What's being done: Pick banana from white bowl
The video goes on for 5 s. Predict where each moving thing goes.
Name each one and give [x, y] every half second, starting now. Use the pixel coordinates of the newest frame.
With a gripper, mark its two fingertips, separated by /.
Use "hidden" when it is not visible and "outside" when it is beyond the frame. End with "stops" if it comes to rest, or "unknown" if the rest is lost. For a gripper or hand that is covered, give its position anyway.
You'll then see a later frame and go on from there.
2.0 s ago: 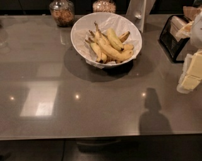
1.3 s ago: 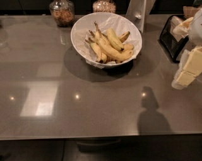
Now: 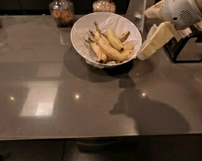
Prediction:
robot gripper: [140, 57]/[146, 14] [130, 53]/[134, 18] [119, 49]/[121, 23] [111, 46]/[112, 27] [107, 47]/[108, 32] [104, 48]/[105, 36] [104, 51]/[107, 38] [107, 51]/[108, 39] [106, 52]/[108, 40] [106, 52]/[107, 40] [104, 53]/[105, 41]

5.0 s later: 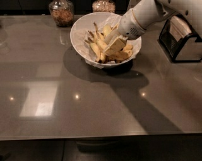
long yellow banana: [111, 51] [111, 51] [109, 52] [108, 52] [108, 52] [108, 52] [107, 52] [108, 49] [111, 43] [106, 55] [106, 57]
robot gripper: [104, 53]/[105, 41] [103, 53]/[105, 41] [101, 53]/[103, 41] [99, 54]/[101, 42] [99, 54]/[101, 42] [98, 54]/[100, 42] [98, 54]/[99, 42] [101, 50]/[102, 40] [107, 43]/[108, 33] [116, 35]/[117, 29] [123, 36]/[122, 32]

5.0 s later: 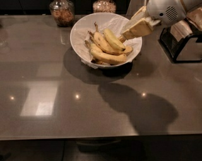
robot gripper: [123, 36]/[122, 32] [123, 38]/[122, 34] [120, 48]/[124, 31] [120, 59]/[128, 24] [117, 63]/[125, 27] [114, 63]/[120, 34] [110, 64]/[116, 40] [108, 64]/[113, 45] [107, 64]/[110, 50] [106, 64]/[109, 53] [107, 62]/[110, 52]

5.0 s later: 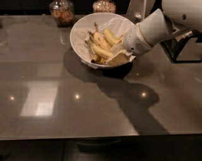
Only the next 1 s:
long yellow banana: [106, 54] [113, 48] [121, 41]
robot gripper: [107, 62]/[110, 52] [114, 57]/[117, 46] [121, 53]/[125, 40]

